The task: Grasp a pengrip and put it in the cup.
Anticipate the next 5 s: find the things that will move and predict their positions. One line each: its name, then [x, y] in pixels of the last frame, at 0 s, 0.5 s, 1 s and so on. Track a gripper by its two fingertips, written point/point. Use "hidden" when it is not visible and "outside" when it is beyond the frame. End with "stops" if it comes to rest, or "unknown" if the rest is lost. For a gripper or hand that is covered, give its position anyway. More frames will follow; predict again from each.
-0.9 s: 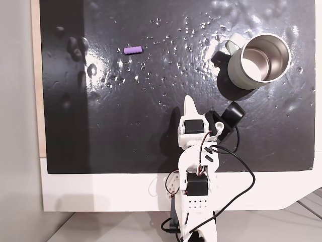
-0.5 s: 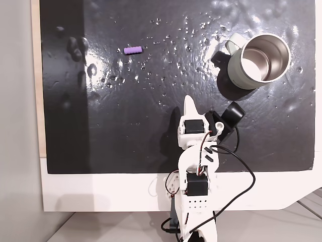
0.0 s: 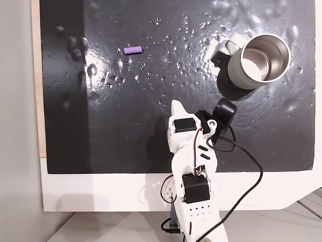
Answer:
purple pen grip: [133, 50] [133, 50] hidden hidden hidden hidden hidden hidden [202, 45] [261, 66] [260, 67]
gripper: [178, 101]/[178, 101] [161, 73]/[164, 59] [138, 56]/[142, 35] [132, 53]/[134, 34] [135, 58]/[136, 42] [135, 58]/[135, 56] [127, 42]/[127, 41] [147, 31]/[147, 30] [206, 47]/[207, 46] [269, 66]/[270, 65] [277, 64]/[296, 43]

